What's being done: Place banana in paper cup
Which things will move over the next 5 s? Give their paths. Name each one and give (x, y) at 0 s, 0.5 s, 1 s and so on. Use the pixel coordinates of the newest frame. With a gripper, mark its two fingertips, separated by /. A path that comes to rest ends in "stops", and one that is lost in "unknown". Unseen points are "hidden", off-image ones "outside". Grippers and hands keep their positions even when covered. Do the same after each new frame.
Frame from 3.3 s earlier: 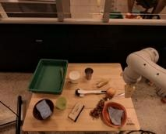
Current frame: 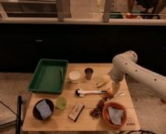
robot's right gripper: (115, 93)/(110, 77) (113, 94)/(108, 79) (111, 96)/(107, 81) (113, 94)/(109, 79) (113, 92)/(109, 76) (111, 89)/(107, 73) (109, 88)/(106, 72) (109, 86)/(105, 71) (107, 85)/(103, 70) (107, 87)/(103, 73) (106, 88)/(103, 74)

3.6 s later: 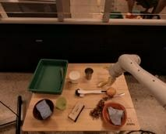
banana: (103, 83) (103, 83) (103, 83) (103, 83) (103, 83) (103, 83) (103, 82) (101, 82) (98, 81) (95, 80) (92, 80)
robot's right gripper: (108, 86)/(105, 70) (107, 85)/(103, 71) (107, 87)/(103, 73) (106, 88)/(103, 74) (106, 89)/(102, 75) (104, 86)/(103, 79) (105, 83)/(104, 83) (105, 83)/(105, 83) (106, 80)/(106, 79) (108, 76)/(107, 75) (105, 73)/(105, 72)

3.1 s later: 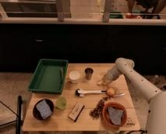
banana: (103, 82) (100, 82) (97, 81) (94, 80) (91, 80) (88, 79) (85, 78) (82, 77) (79, 77) (76, 76) (73, 75)
robot's right gripper: (105, 84)/(104, 83) (105, 83)/(105, 82) (106, 79)/(106, 78) (108, 75)/(108, 74) (103, 73)/(102, 72) (96, 72)/(96, 71) (88, 73)/(87, 72) (83, 74)/(83, 73) (80, 75)/(79, 74) (78, 75)/(77, 74) (76, 76)/(76, 75)

